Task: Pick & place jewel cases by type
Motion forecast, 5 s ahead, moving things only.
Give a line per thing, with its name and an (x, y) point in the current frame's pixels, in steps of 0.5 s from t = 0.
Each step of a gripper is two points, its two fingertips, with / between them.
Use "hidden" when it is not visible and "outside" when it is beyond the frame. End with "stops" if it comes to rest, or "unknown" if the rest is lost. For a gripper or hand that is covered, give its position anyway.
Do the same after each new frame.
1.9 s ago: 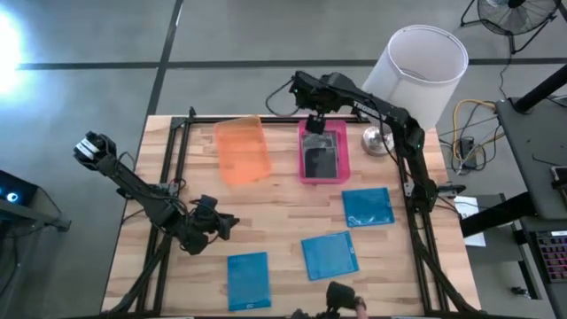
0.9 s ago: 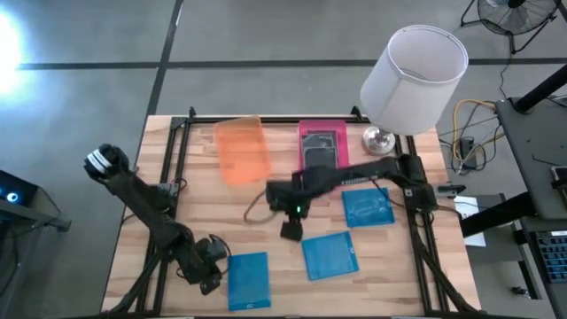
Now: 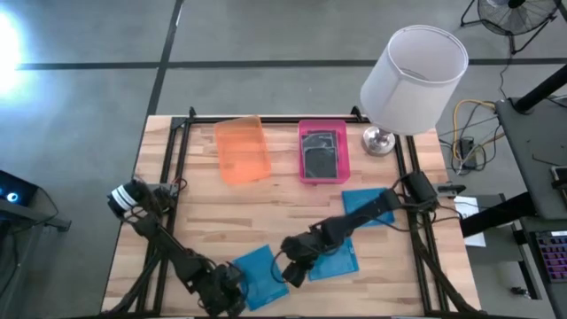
blue jewel case: (260, 277) (266, 258) (271, 242) (272, 242) (268, 239) (264, 231) (256, 161) (247, 152) (241, 150) (242, 155) (243, 154)
robot's left gripper: (245, 297)/(245, 297) (262, 271)/(262, 271) (251, 256)/(251, 256) (258, 258)/(258, 258) (257, 257)/(257, 257) (255, 251)/(255, 251) (230, 223)/(230, 223) (210, 187)/(210, 187) (205, 177)/(206, 179) (212, 191)/(214, 195) (246, 230)/(249, 234)
robot's right gripper: (290, 278)/(292, 276) (281, 258)/(286, 253) (286, 235)/(293, 227) (283, 244)/(289, 236) (268, 254)/(272, 247) (269, 245)/(270, 245) (256, 177)/(256, 177) (241, 149)/(242, 149) (235, 156)/(243, 156) (276, 172)/(286, 159) (322, 242)/(332, 228)

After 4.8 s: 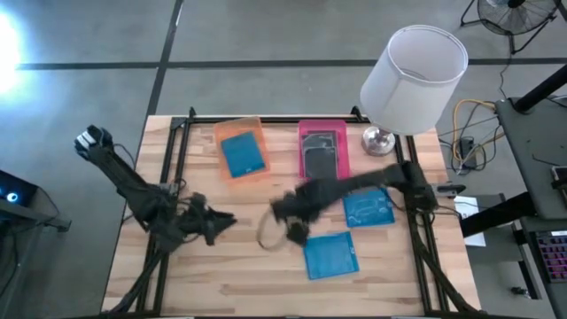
blue jewel case: (330, 255) (330, 255) (320, 256) (290, 250) (283, 246) (286, 253) (282, 249) (268, 186) (253, 162) (242, 151) (241, 154)
robot's left gripper: (234, 216)/(236, 219) (262, 246)/(266, 251) (275, 258)/(278, 264) (255, 255)/(260, 259) (258, 264)/(264, 266) (269, 264)/(275, 265) (267, 258)/(273, 261) (243, 251)/(247, 253) (218, 204)/(221, 207) (205, 179)/(207, 182) (208, 180)/(211, 184)
robot's right gripper: (300, 223)/(308, 208) (338, 247)/(351, 241) (338, 263)/(350, 260) (300, 275)/(309, 270) (302, 235)/(310, 225) (295, 269)/(299, 259) (282, 262)/(285, 255) (273, 216)/(273, 216) (242, 155)/(242, 155) (244, 153)/(253, 153) (289, 172)/(300, 158)

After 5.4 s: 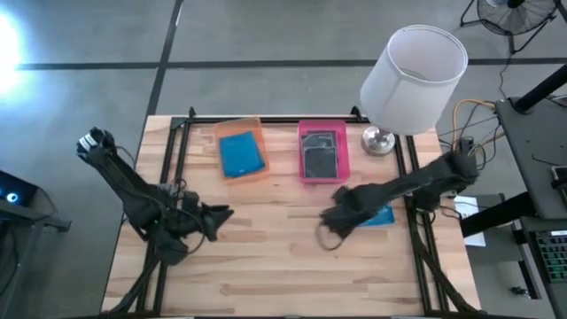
blue jewel case: (368, 206) (367, 207) (358, 211) (340, 221) (317, 231) (272, 241) (236, 250) (236, 249) (236, 248) (238, 248) (241, 247)
robot's left gripper: (230, 206)/(233, 209) (236, 212)/(240, 215) (237, 211)/(240, 214) (240, 229)/(245, 233) (265, 231)/(270, 235) (269, 231)/(274, 235) (239, 248)/(244, 253) (209, 259)/(209, 259) (213, 262)/(217, 262) (219, 259)/(224, 260) (221, 256)/(225, 256)
robot's right gripper: (348, 216)/(357, 208) (382, 205)/(382, 205) (351, 220)/(351, 220) (346, 217)/(346, 217) (353, 228)/(353, 228) (324, 235)/(324, 235) (303, 237)/(305, 236) (267, 240)/(269, 237) (255, 245)/(260, 240) (250, 250)/(257, 244) (251, 256)/(257, 251)

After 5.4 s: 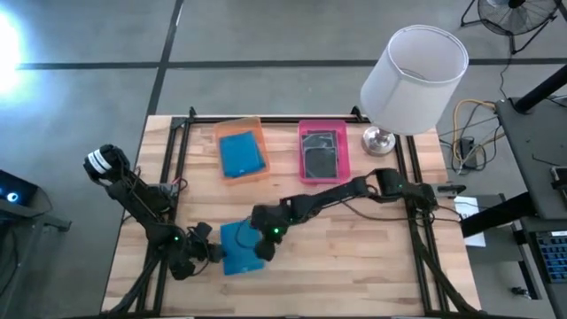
blue jewel case: (243, 247) (245, 236) (243, 233) (241, 235) (248, 221) (249, 191) (243, 156) stops
robot's left gripper: (223, 252)/(228, 253) (224, 252)/(229, 253) (225, 252)/(230, 253) (229, 249)/(234, 250) (231, 256)/(234, 259) (222, 243)/(223, 247) (221, 216)/(222, 218) (218, 207)/(220, 209) (227, 204)/(229, 207) (233, 193)/(233, 200) (235, 174)/(231, 180)
robot's right gripper: (255, 256)/(259, 247) (262, 229)/(271, 220) (259, 241)/(267, 233) (243, 255)/(248, 248) (247, 241)/(248, 241) (247, 163)/(247, 163) (236, 151)/(239, 151) (260, 157)/(271, 153) (292, 208)/(297, 193) (359, 202)/(353, 189) (362, 188)/(356, 176)

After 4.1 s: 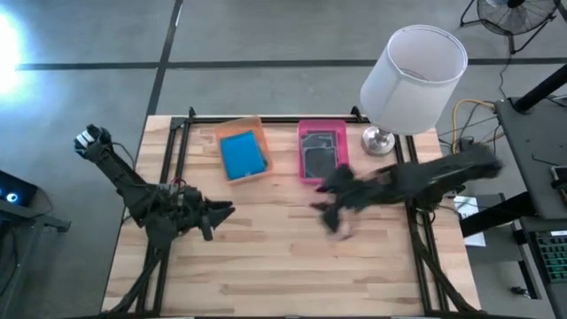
robot's left gripper: (232, 203)/(234, 207) (239, 191)/(238, 197) (231, 178)/(228, 184) (228, 199)/(227, 203) (223, 197)/(220, 201) (222, 200)/(219, 204) (223, 199)/(220, 203) (224, 194)/(222, 199) (225, 183)/(225, 191) stops
robot's right gripper: (307, 203)/(313, 190) (361, 212)/(354, 198) (365, 190)/(359, 178) (354, 203)/(352, 193) (361, 196)/(358, 185) (361, 198)/(358, 188) stops

